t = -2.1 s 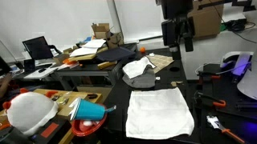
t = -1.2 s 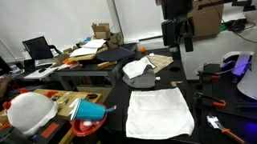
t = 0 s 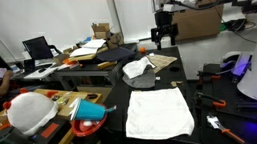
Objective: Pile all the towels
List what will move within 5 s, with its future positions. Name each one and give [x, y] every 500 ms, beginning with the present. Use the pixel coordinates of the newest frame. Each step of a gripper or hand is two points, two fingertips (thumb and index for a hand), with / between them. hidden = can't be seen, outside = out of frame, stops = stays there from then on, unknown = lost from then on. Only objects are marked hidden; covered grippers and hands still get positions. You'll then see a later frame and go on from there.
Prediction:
human hand on the left: [7, 72]/[10, 70] [35, 67]/[40, 67] [32, 64]/[36, 65] [27, 67]/[29, 65] [30, 67]/[32, 66] [38, 67]/[43, 67] [37, 67]/[42, 66] [37, 66]/[41, 65] stops
human hand on the right: outside [237, 14]/[233, 20] [239, 16]/[235, 22] [241, 21]/[236, 26] [237, 24]/[232, 29] [239, 25]/[234, 30] [237, 29]/[233, 34] [237, 31]/[232, 35] [239, 28]/[234, 32] [243, 19]/[239, 23] [246, 14]/[242, 18]
gripper: [172, 46]/[160, 50] [163, 46]/[151, 49] [158, 53]/[146, 56] [162, 55]/[151, 57] [164, 58]/[153, 60] [161, 58]/[150, 60] [163, 61]/[153, 63] [161, 63]/[151, 65] [158, 65]/[151, 67] [153, 67]/[152, 67] [150, 63]/[149, 64]

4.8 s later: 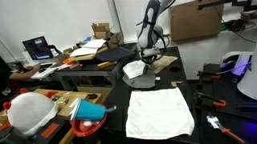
white towel with black trim: [137, 68] [137, 67] [139, 66] [141, 69] [142, 75] [140, 74] [138, 65] [133, 58] [134, 65] [135, 72] [138, 78]
gray towel: [140, 78] [140, 79] [140, 79] [140, 80] [141, 83] stops
human hand on the left: [36, 66]/[40, 65] [36, 66]/[40, 65] [37, 65]/[41, 64] [38, 65]/[42, 64] [38, 65]/[42, 64] [38, 65]/[42, 64] [38, 65]/[42, 64] [35, 65]/[40, 64] [23, 62]/[27, 61] [10, 59]/[14, 58] [2, 57]/[6, 56]
gripper: [152, 66]/[151, 66] [148, 56]/[147, 57] [145, 51]/[144, 51] [143, 56]/[142, 57] [143, 63]/[142, 63] [140, 55]/[139, 56] [133, 37]/[132, 37] [126, 23]/[125, 23] [126, 27]/[125, 28] [126, 35]/[125, 36] [124, 38]/[123, 39]

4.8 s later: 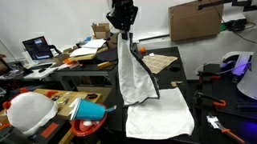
white towel with black trim: [135, 76] [141, 81] [173, 84] [168, 84] [160, 86] [159, 92] [160, 96] [161, 99] [161, 99] [161, 99] [160, 102]
gripper: [125, 38]/[124, 39] [131, 42]/[130, 43] [168, 40]/[168, 41] [166, 43]/[166, 43] [153, 53]/[153, 54] [151, 69]/[151, 70] [154, 79]/[153, 80] [158, 86]/[157, 87] [157, 86]/[156, 86] [157, 85]/[156, 85] [156, 75]/[149, 81]

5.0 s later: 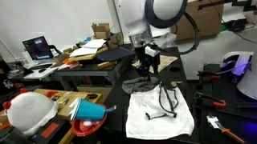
gray towel: [141, 85] [141, 85] [141, 85] [141, 85] [141, 85] [141, 85] [141, 85] [140, 85] [139, 84] [148, 89] [158, 84]
human hand on the right: outside outside [246, 14]/[242, 18] [241, 23]/[234, 29] [236, 34]/[229, 39] [242, 27]/[235, 31] [247, 20]/[242, 24] [251, 14]/[247, 18] outside outside outside
gripper: [156, 75]/[149, 81] [158, 59]/[145, 65] [158, 53]/[146, 58] [155, 58]/[143, 62] [147, 68]/[135, 72] [141, 80]/[130, 83] [138, 86]/[132, 88] [137, 84]/[136, 85] [136, 80]/[135, 81] [147, 85]/[145, 86] [157, 77]/[155, 78]

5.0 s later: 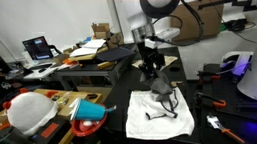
gray towel: [158, 84] [169, 89] [176, 90] stops
beige checkered towel: [155, 63] [155, 63] [155, 63] [155, 63] [155, 63] [155, 63] [155, 63] [154, 64] [153, 65] [152, 67] [146, 76]
human hand on the right: outside outside outside outside [242, 19]/[235, 24] [236, 24]/[230, 29] [229, 31]/[224, 35] [233, 28]/[229, 33] [242, 22]/[237, 27] [250, 16]/[245, 21] outside
gripper: [157, 77]/[155, 78] [165, 73]/[160, 77] [168, 69]/[157, 78] [167, 61]/[155, 69] [167, 55]/[155, 60] [162, 55]/[151, 58] [158, 59]/[148, 61] [157, 62]/[147, 65] [155, 64]/[149, 66] [149, 67]/[149, 67] [143, 70]/[143, 71]

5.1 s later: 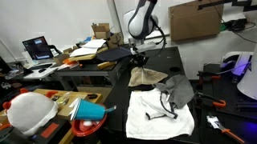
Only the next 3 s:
white towel with black trim: [160, 104] [160, 104] [161, 105] [161, 110] stops
beige checkered towel: [145, 77] [139, 84] [153, 95] [163, 109] stops
gripper: [142, 70]/[142, 71] [143, 73]/[142, 74] [158, 79]/[158, 79] [164, 71]/[158, 76] [171, 64]/[160, 73] [164, 47]/[154, 55] [155, 34]/[144, 39]

